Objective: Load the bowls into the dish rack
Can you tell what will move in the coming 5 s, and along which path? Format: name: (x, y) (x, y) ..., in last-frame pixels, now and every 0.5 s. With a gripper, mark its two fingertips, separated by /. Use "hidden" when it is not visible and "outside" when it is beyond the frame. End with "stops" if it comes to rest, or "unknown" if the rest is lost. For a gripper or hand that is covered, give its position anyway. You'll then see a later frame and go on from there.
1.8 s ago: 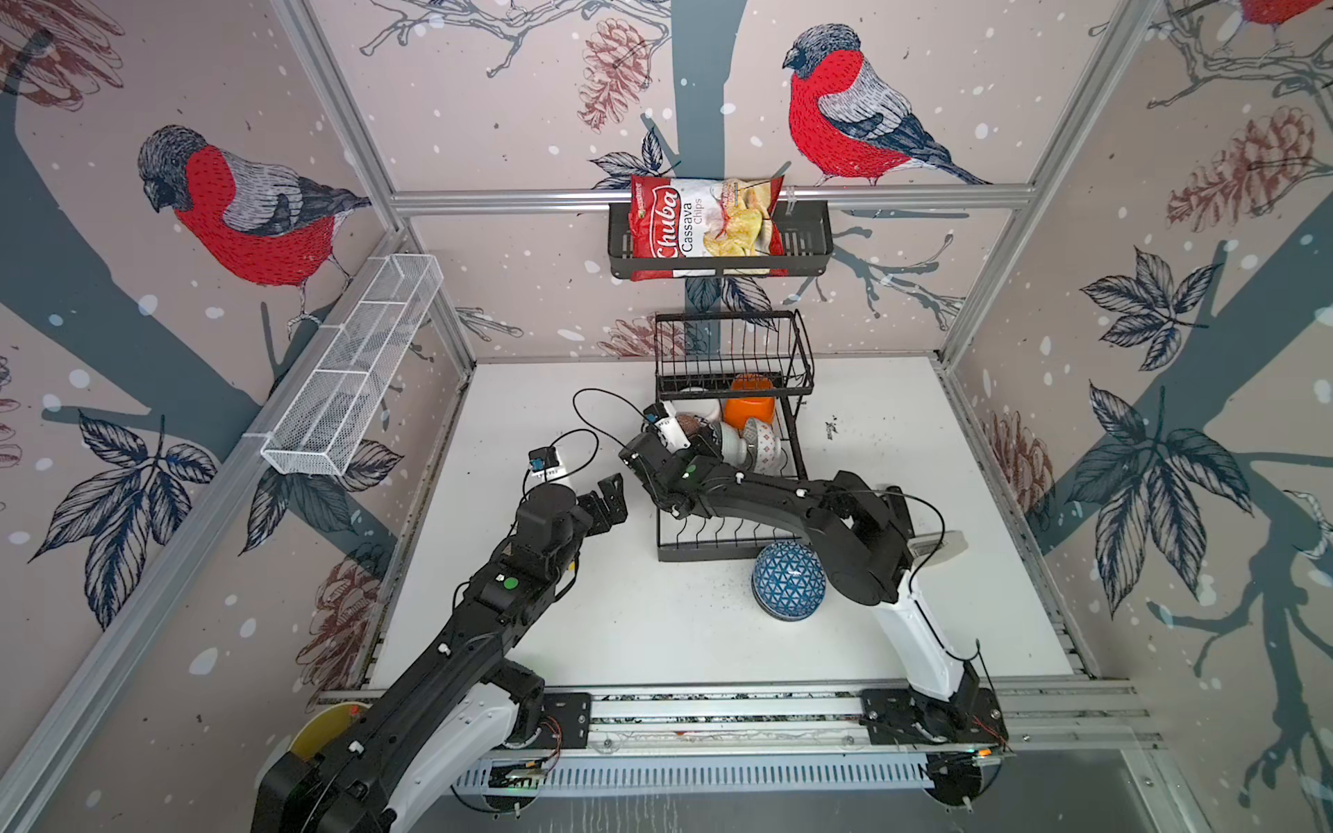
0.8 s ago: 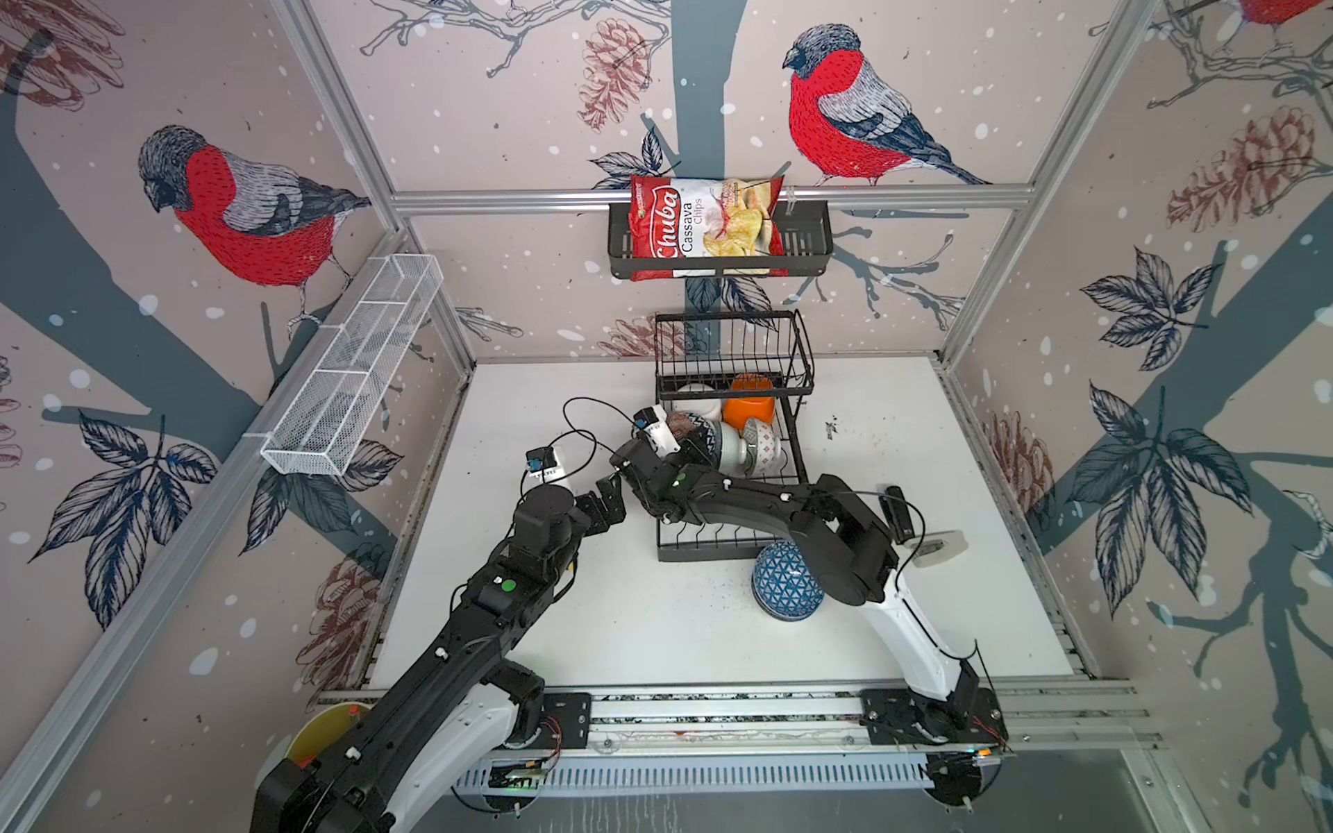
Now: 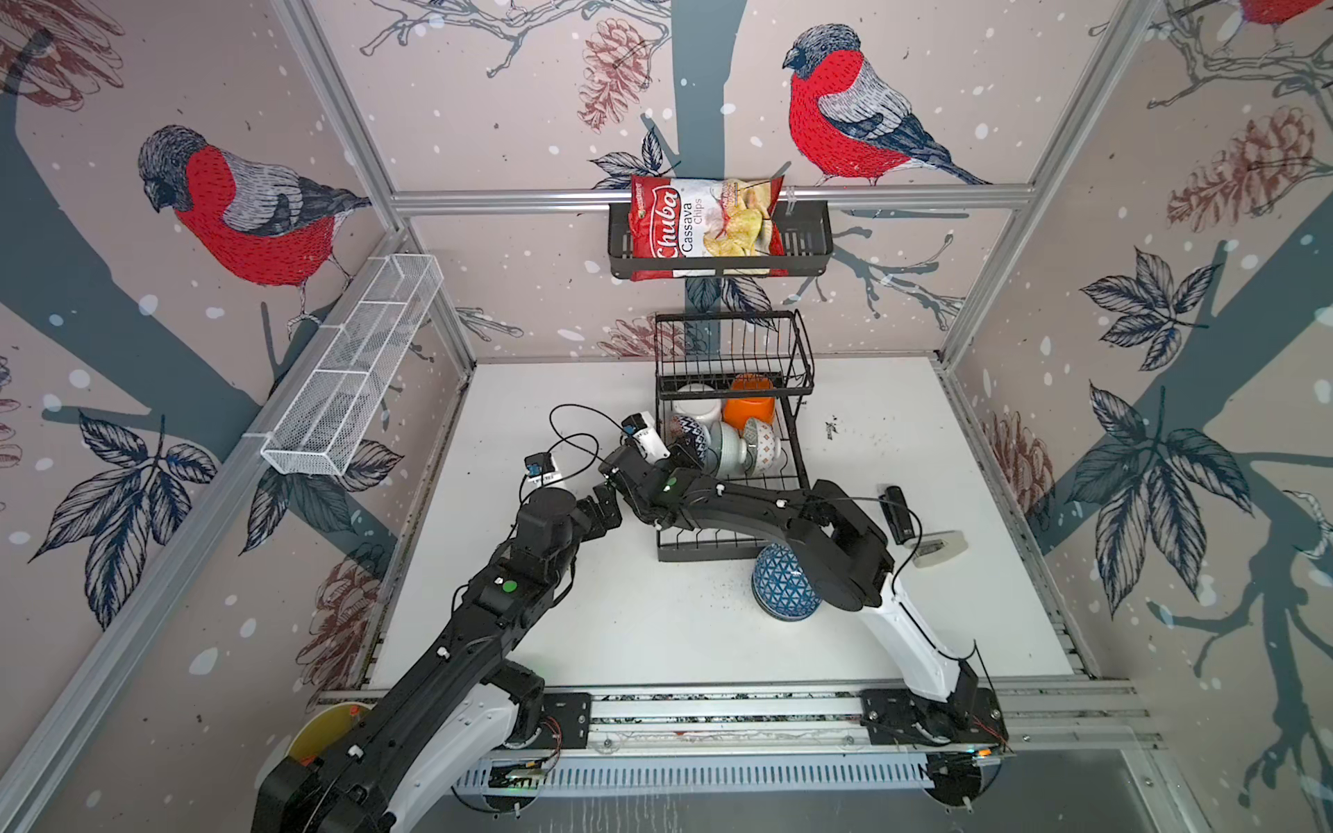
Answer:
robot's left gripper: (565, 497)/(614, 484) (564, 499)/(613, 485) (567, 495)/(615, 482) (564, 486)/(613, 473) (570, 478)/(618, 467) (602, 480)/(649, 474) (664, 505)/(711, 511) (713, 526)/(758, 544) (739, 539)/(773, 556) (753, 554)/(769, 563) (762, 558)/(766, 560)
robot's right gripper: (683, 439)/(688, 436) (677, 445)/(688, 437) (670, 449)/(688, 438) (671, 460)/(692, 449) (692, 489)/(715, 478) (738, 488)/(765, 480) (803, 481)/(835, 481) (819, 486)/(856, 490) stops

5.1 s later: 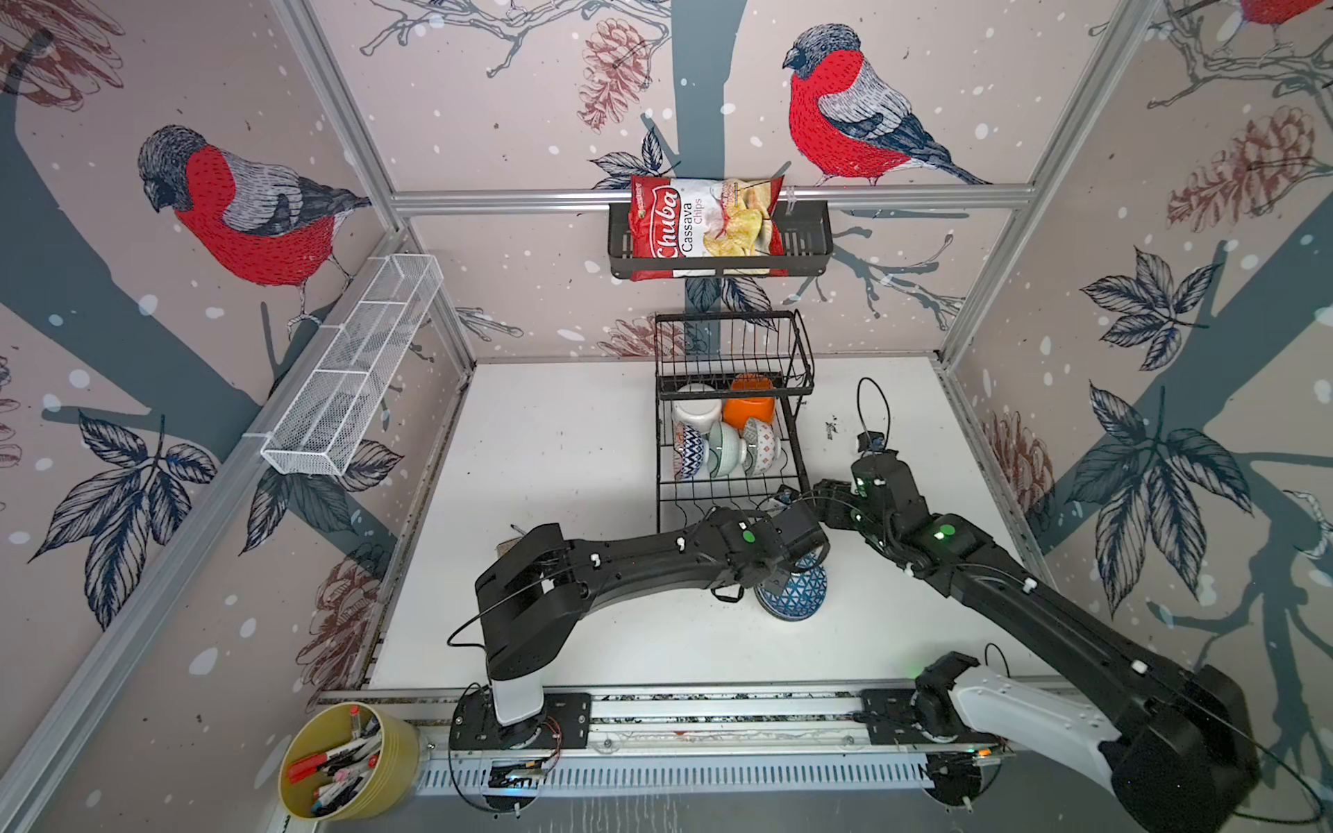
blue triangle-patterned bowl: (789, 583) (792, 579) (768, 552) (744, 525) (712, 488) (719, 484) (719, 485) (719, 483) (719, 477) (727, 475) (744, 477)
robot's left gripper: (762, 557)/(766, 559) (763, 553)/(766, 555) (757, 542)/(761, 543) (704, 511)/(707, 512) (675, 482)/(678, 482) (689, 479)/(692, 479) (688, 478)/(691, 479) (689, 478)/(694, 478) (682, 471)/(714, 473) (671, 466)/(723, 470) (652, 468)/(705, 469)
robot's right gripper: (815, 489)/(852, 492) (814, 488)/(851, 491) (812, 480)/(849, 483) (795, 475)/(827, 475) (746, 490)/(770, 482) (741, 471)/(752, 469) (744, 474)/(747, 473) (746, 474)/(749, 473) (754, 469)/(757, 469) (764, 468)/(767, 467) (780, 466)/(783, 466)

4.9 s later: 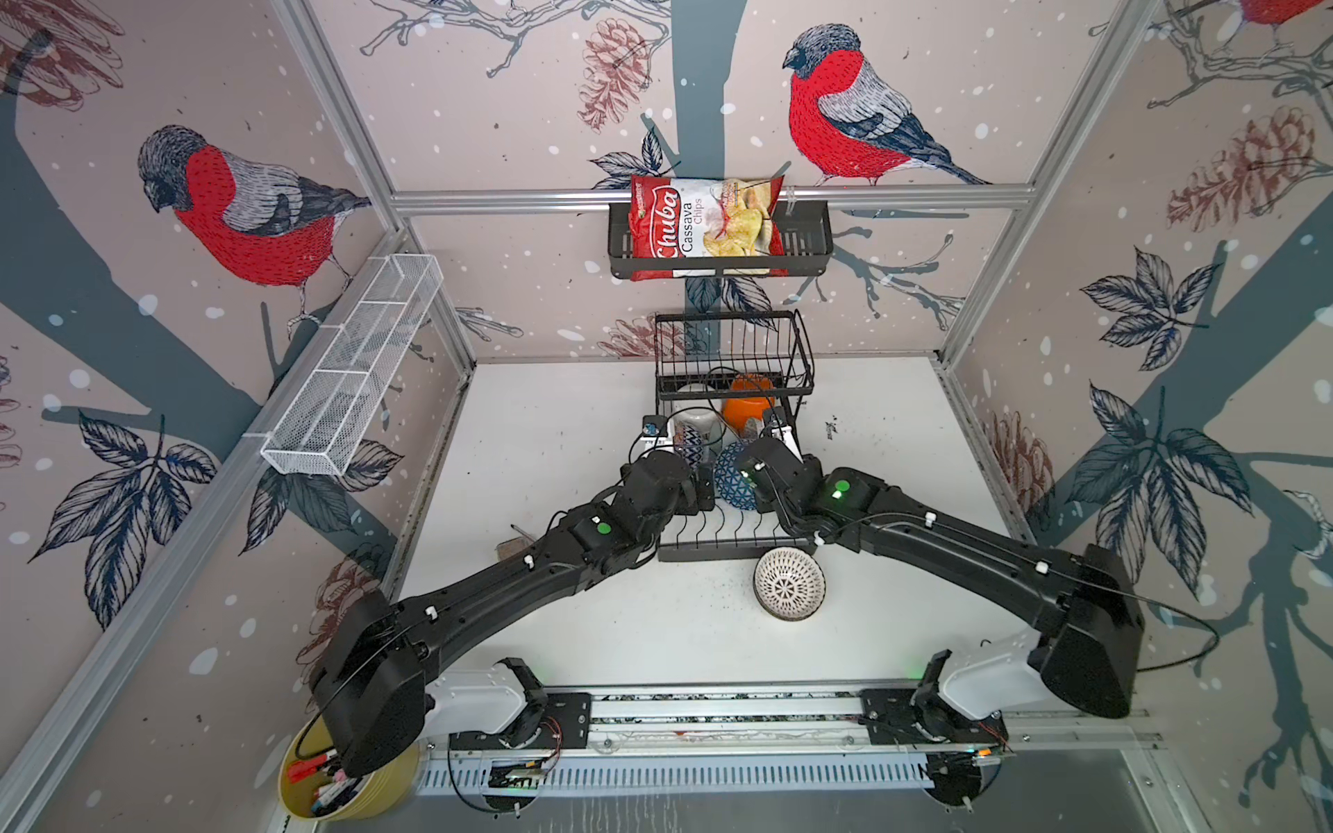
robot's left gripper: (657, 465)/(710, 467) (635, 476)/(687, 474) (617, 476)/(667, 471) (608, 474)/(657, 467) stops
robot's right gripper: (776, 466)/(779, 466) (789, 472)/(792, 471) (791, 483)/(794, 482) (790, 477)/(792, 475) (791, 480)/(793, 478) (785, 478)/(786, 476) (774, 479)/(776, 478) (771, 483)/(775, 480) (764, 492)/(772, 485) (755, 497)/(774, 484) (748, 481)/(783, 464)

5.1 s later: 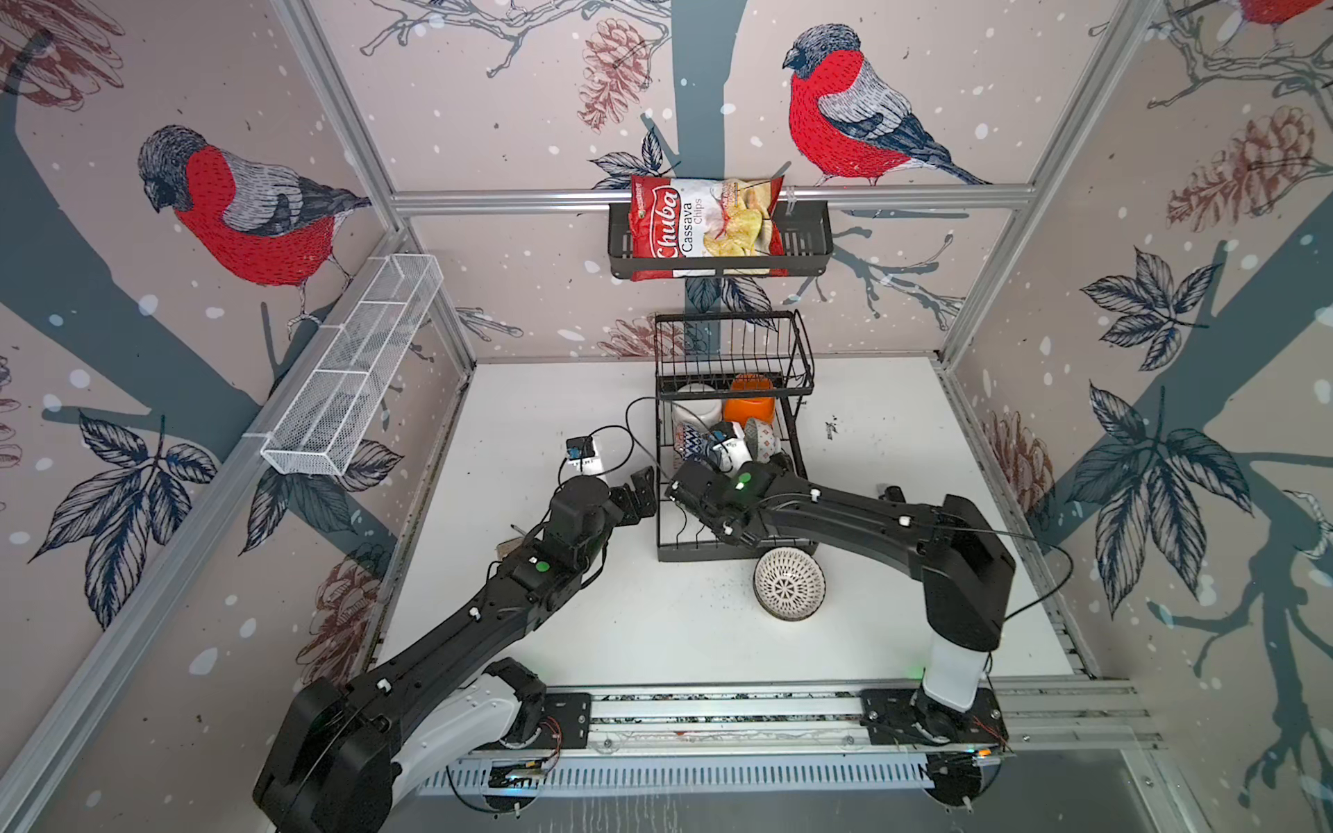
robot's left gripper: (603, 476)/(651, 470) (616, 476)/(663, 474) (682, 504)/(727, 516) (728, 539)/(770, 556) (749, 559)/(774, 570) (757, 567)/(764, 571) stops
robot's right gripper: (750, 474)/(788, 459) (764, 453)/(812, 445) (787, 443)/(837, 443) (825, 457)/(875, 462) (833, 467)/(882, 474) (829, 470)/(878, 476) stops

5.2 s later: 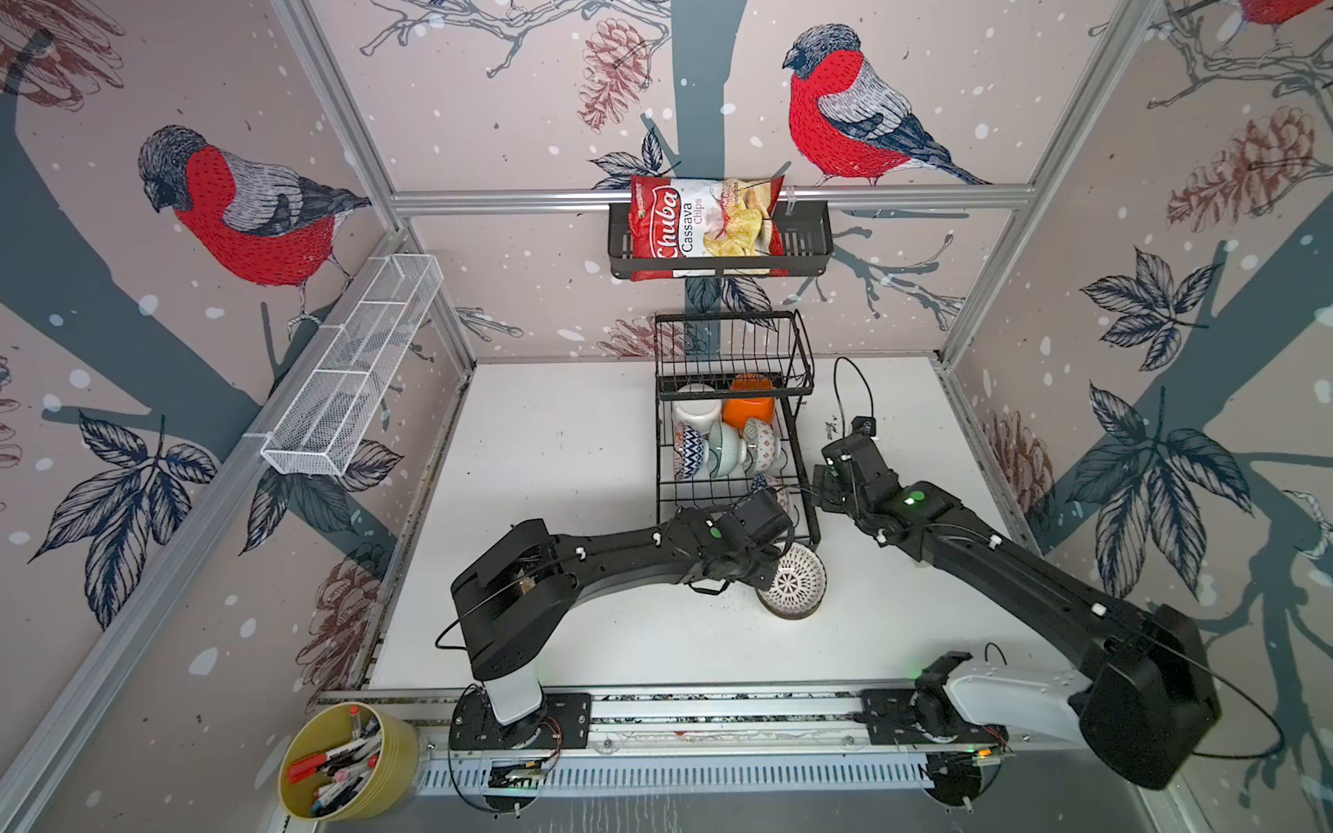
white bowl with brown lattice pattern: (792, 579) (792, 580) (792, 581) (792, 581) (792, 581) (793, 580) (790, 576) (785, 566) (756, 537) (736, 525) (716, 513)
robot's left gripper: (760, 563)/(765, 566) (763, 564)/(768, 566) (759, 559)/(768, 564) (756, 556)/(769, 562) (763, 560)/(766, 561) (762, 560)/(765, 561) (763, 556)/(766, 557) (757, 547)/(760, 549) (719, 520)/(722, 521) (679, 502)/(682, 503) (674, 502)/(677, 502)
robot's right gripper: (821, 477)/(869, 482) (821, 478)/(869, 482) (822, 478)/(870, 482) (822, 479)/(871, 483) (823, 481)/(871, 485) (823, 481)/(871, 485) (822, 482)/(870, 485) (818, 479)/(866, 483) (798, 473)/(839, 472) (761, 483)/(792, 475) (735, 493)/(753, 487)

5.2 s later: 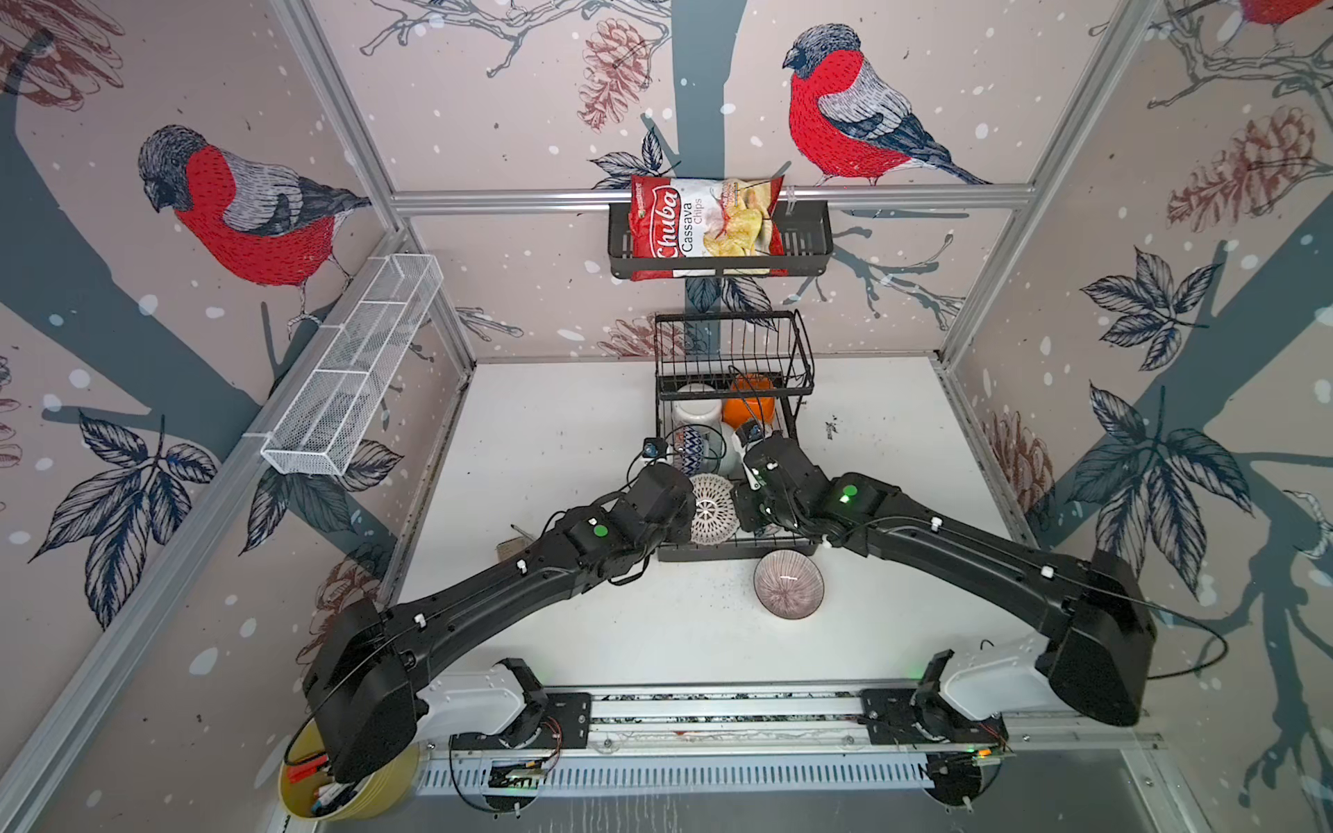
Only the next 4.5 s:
white bowl with brown lattice pattern: (708, 508) (706, 508) hidden hidden hidden hidden hidden hidden hidden (742, 502)
robot's left gripper: (674, 502)/(676, 502) (673, 502)/(676, 502) (662, 499)/(682, 500) (614, 499)/(663, 494) (587, 490)/(637, 479) (585, 480)/(634, 467) (565, 472)/(611, 456) stops

